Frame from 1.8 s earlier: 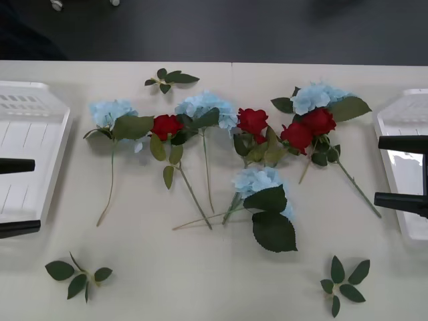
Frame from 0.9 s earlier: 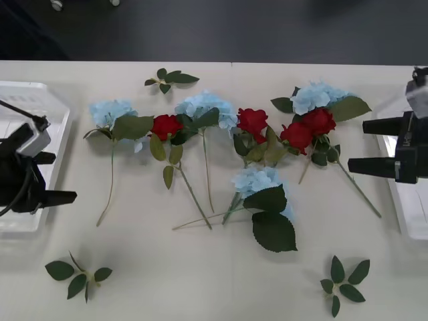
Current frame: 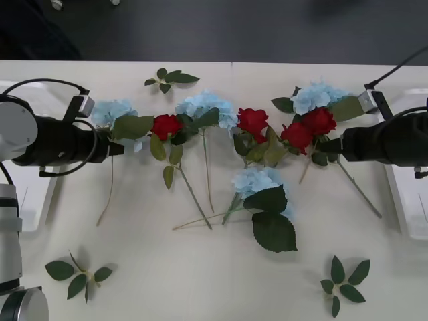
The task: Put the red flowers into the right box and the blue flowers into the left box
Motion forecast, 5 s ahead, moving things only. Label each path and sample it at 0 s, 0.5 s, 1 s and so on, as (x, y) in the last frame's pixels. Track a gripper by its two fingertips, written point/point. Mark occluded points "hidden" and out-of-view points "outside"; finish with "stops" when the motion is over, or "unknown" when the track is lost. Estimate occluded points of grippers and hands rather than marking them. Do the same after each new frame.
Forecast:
blue hydrangea: (116, 142) (116, 142) (120, 142) (74, 118) (25, 103) hidden (7, 144) stops
red rose: (330, 144) (330, 144) (330, 144) (331, 144) (331, 144) (329, 142) (329, 142) (338, 138) hidden hidden hidden
blue hydrangea: (322, 114) (322, 114) (322, 114) (322, 114) (329, 110) (339, 103) stops
white plastic basket: (27, 156) (27, 156) (27, 156) (27, 156) (27, 156) (27, 159) (27, 163) stops
green leaf sprig: (298, 112) (298, 112) (298, 112) (298, 112) (303, 111) (310, 108) stops
robot's left gripper: (121, 149)/(91, 146) (135, 155)/(105, 151) (127, 156)/(119, 155) (99, 146)/(99, 146) (19, 121)/(19, 121) outside outside outside (38, 120)/(2, 123) (104, 124)/(78, 137) (157, 135)/(126, 149)
robot's right gripper: (323, 147)/(352, 146) (325, 158)/(356, 157) (324, 156)/(355, 152) (317, 157)/(347, 152) (329, 150)/(336, 149) (326, 144)/(326, 144) (327, 150)/(328, 150) (349, 137)/(349, 137) (413, 125)/(414, 125) outside outside

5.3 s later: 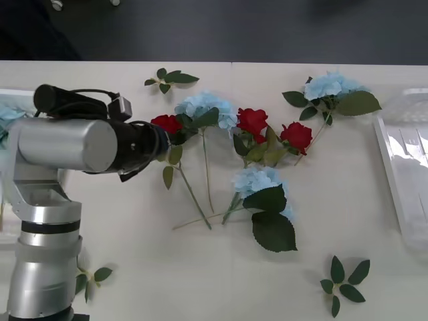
red rose: (173, 155) (173, 155) (172, 157) (171, 160) (172, 160) (168, 152) (155, 132) (144, 120) (158, 110) (175, 113) (171, 96)
robot's left gripper: (174, 140)/(142, 157) (192, 136)/(160, 153) (192, 142)/(162, 158) (185, 148)/(166, 158) (175, 155)/(175, 155) (173, 145)/(173, 146) (163, 128)/(163, 128) (151, 121)/(151, 121) (163, 122)/(163, 122) (186, 135)/(186, 135) (187, 117)/(187, 116)
robot's right gripper: outside outside outside outside outside (400, 97)/outside (310, 120)/(339, 129) (312, 117)/(339, 128) (315, 121)/(340, 134) (313, 122)/(337, 135) (324, 109)/(350, 124)

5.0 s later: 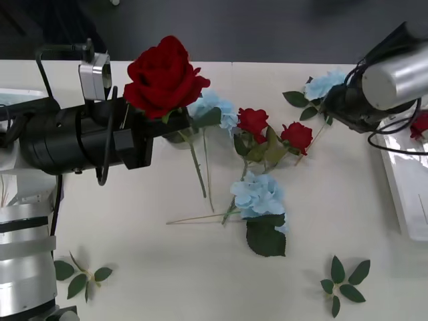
red rose: (171, 96) (189, 56) (199, 54) stops
robot's left gripper: (187, 117)/(187, 116) (203, 75)/(203, 75) (215, 71)/(215, 71) stops
robot's right gripper: (324, 109)/(350, 124) (341, 115)/(368, 130) (340, 139)/(366, 139) (306, 161)/(331, 146) (259, 144)/(283, 125) (212, 132)/(235, 111) (204, 145)/(226, 123) (221, 149)/(243, 129) (205, 140)/(227, 119) (200, 129)/(212, 118) (206, 124)/(207, 123)

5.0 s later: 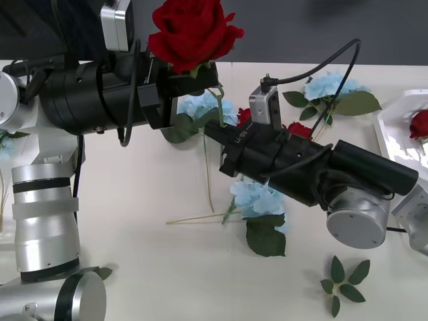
red rose: (199, 54) (221, 50) (321, 74) (421, 97) hidden hidden hidden hidden hidden hidden hidden
robot's left gripper: (215, 72)/(215, 71) (216, 92)/(214, 54) (216, 95)/(214, 51) (219, 107)/(214, 69) (197, 115)/(189, 90) (182, 125)/(162, 114) (187, 121)/(155, 128) (204, 135)/(168, 147) (217, 151)/(183, 162) (226, 157)/(192, 165) (233, 154)/(200, 161)
robot's right gripper: (206, 124)/(207, 123) (207, 123)/(208, 123) (283, 133)/(284, 133) (401, 106)/(401, 105) outside outside outside outside outside outside (407, 121)/outside

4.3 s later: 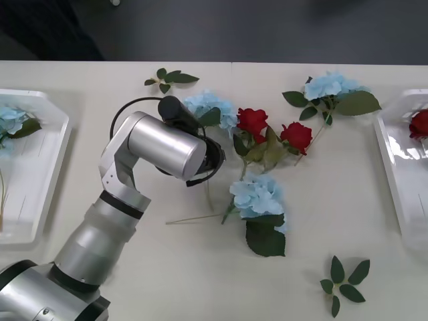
blue hydrangea: (204, 131) (204, 131) (205, 131) (208, 131) (211, 127) (198, 109) (157, 91) (99, 96) (40, 100) (5, 121) (4, 137)
robot's left gripper: (223, 158)/(189, 167) (230, 153)/(197, 161) (233, 152)/(201, 160) (224, 154)/(208, 158) (216, 156)/(216, 156) (206, 141)/(206, 141) (164, 122)/(164, 122) (74, 120)/(74, 120) (7, 129)/(6, 129) outside outside
robot's right gripper: outside outside (360, 107)/(382, 116) (326, 108)/(346, 120) (311, 113)/(329, 126) (308, 110)/(324, 124) (312, 121)/(328, 134) (318, 119)/(334, 132) (317, 120)/(332, 134) (315, 121)/(330, 134) (317, 124)/(332, 137)

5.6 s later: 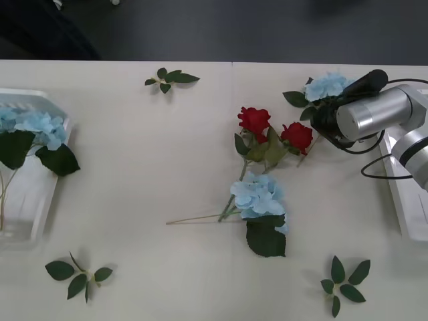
blue hydrangea: (336, 103) (336, 104) (337, 92) (349, 59) (354, 50) (298, 53) (261, 52) (230, 52) (193, 60) (161, 67) (150, 70)
robot's left gripper: outside (23, 143)/outside (89, 132)/(57, 129) (137, 141)/(109, 125) (163, 134)/(142, 121) (159, 136)/(153, 111) (156, 147)/(156, 112) (181, 151)/(179, 112) (204, 152)/(202, 116) (204, 147)/(203, 122) (214, 138)/(214, 138)
robot's right gripper: (321, 129)/(324, 132) (320, 131)/(320, 131) (322, 120)/(322, 120) (341, 92)/(341, 92) (364, 95)/(364, 95) (316, 88)/(316, 88) (273, 75)/(273, 75) (242, 93)/(242, 93) (196, 106)/(196, 106) (191, 102)/(191, 102) (183, 110)/(183, 110)

